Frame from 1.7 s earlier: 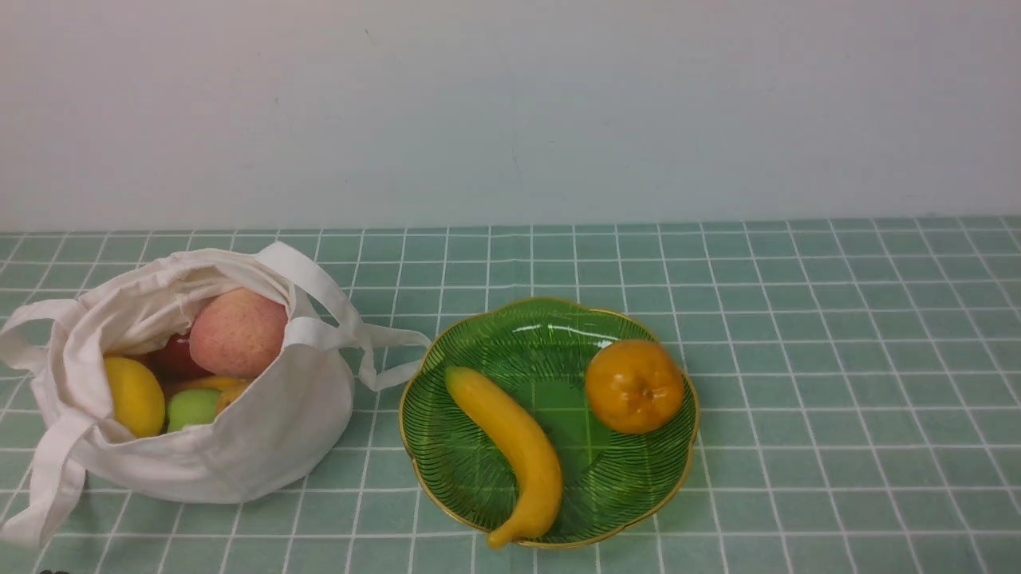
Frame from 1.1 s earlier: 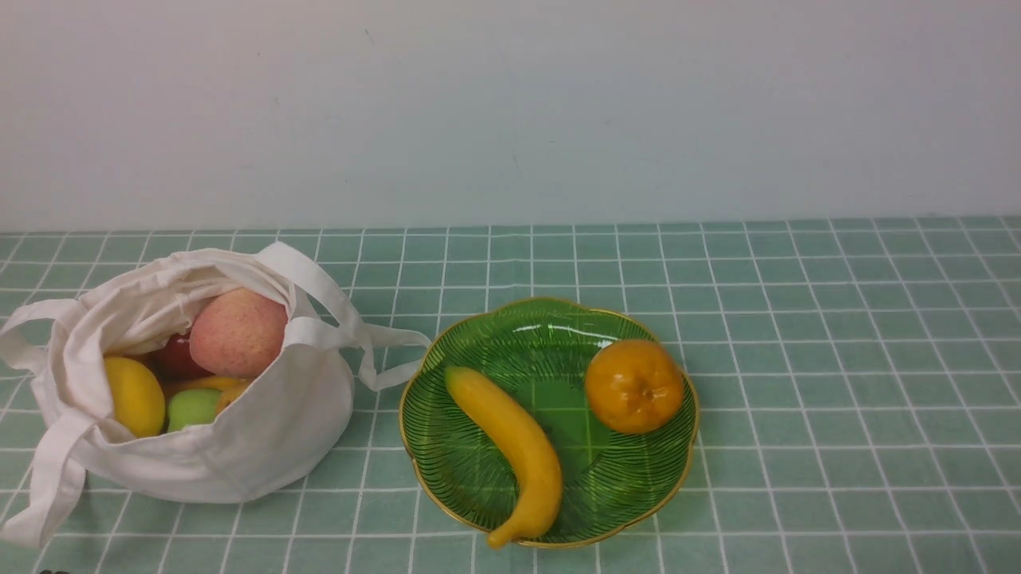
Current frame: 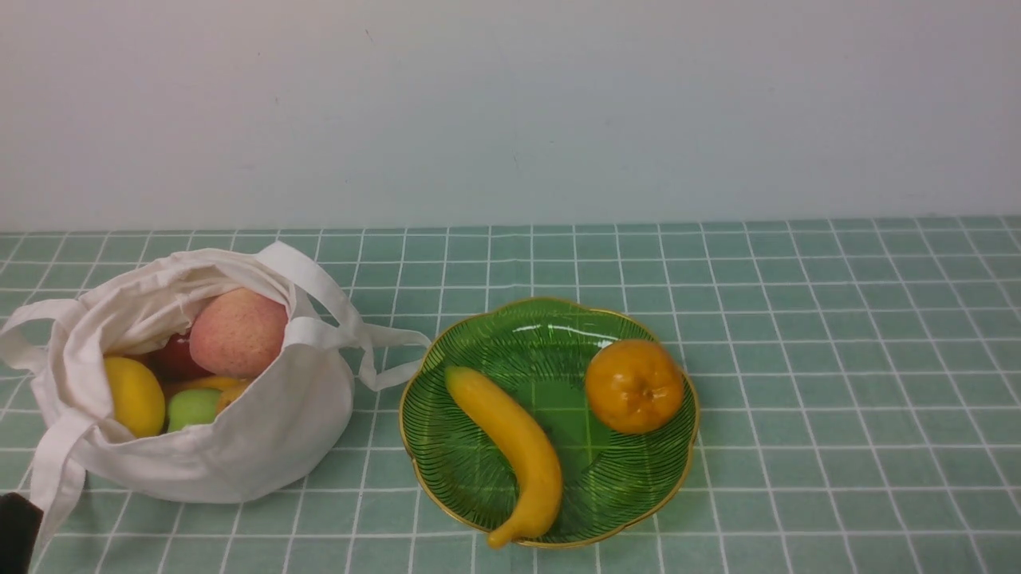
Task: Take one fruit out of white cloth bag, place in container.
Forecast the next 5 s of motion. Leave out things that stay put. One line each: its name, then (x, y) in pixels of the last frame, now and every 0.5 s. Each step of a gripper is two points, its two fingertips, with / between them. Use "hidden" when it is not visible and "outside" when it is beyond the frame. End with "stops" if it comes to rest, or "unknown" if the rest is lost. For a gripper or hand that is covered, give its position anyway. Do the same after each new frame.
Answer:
pink peach: (239, 335) (239, 335) (239, 335) (239, 335) (239, 335) (254, 331) (278, 324) (272, 323) (233, 344) (192, 359) (276, 303)
white cloth bag: (198, 378) (198, 378) (198, 378) (198, 378) (198, 378) (206, 375) (220, 372) (218, 374) (220, 384) (252, 397) (252, 397)
yellow lemon: (129, 399) (129, 399) (129, 399) (129, 399) (129, 399) (147, 382) (169, 367) (162, 370) (144, 390) (170, 389) (172, 384)
green apple: (199, 419) (199, 419) (199, 419) (199, 419) (199, 419) (210, 412) (222, 408) hidden (199, 427) (217, 436) (222, 434)
red apple: (185, 354) (185, 354) (185, 354) (185, 354) (185, 354) (200, 348) (220, 344) (228, 343) hidden (290, 348) (290, 348)
orange-yellow banana: (215, 392) (215, 392) (215, 392) (215, 392) (215, 392) (229, 386) (247, 382) (238, 381) (228, 383) (270, 395) (270, 394)
robot's left gripper: (29, 512)/(29, 512) outside outside (164, 352)/(164, 352) (196, 307)/(236, 318) (211, 310)/(276, 327) (252, 304)/(313, 332) (262, 316)/(313, 339) (206, 306)/(265, 333) (136, 352)/(201, 374) (190, 253)/(259, 270)

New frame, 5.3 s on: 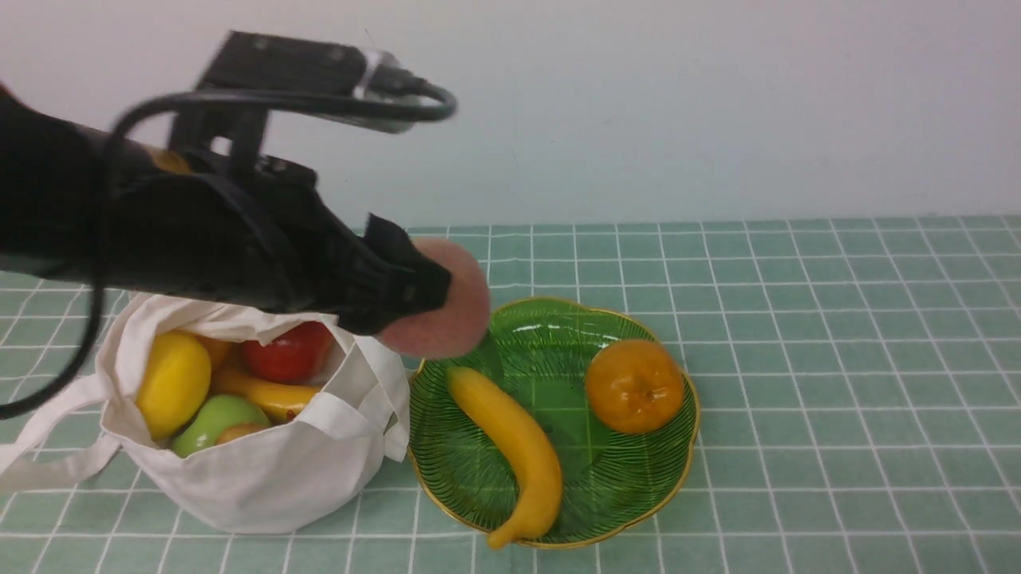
pink peach: (428, 298) (467, 317) (503, 332) (530, 336) (537, 342) (531, 349) stops
robot's left gripper: (374, 265)/(434, 286) (466, 337)/(518, 354) (463, 308)/(522, 325) (447, 219)/(458, 226) (203, 214)/(203, 214) outside outside outside stops

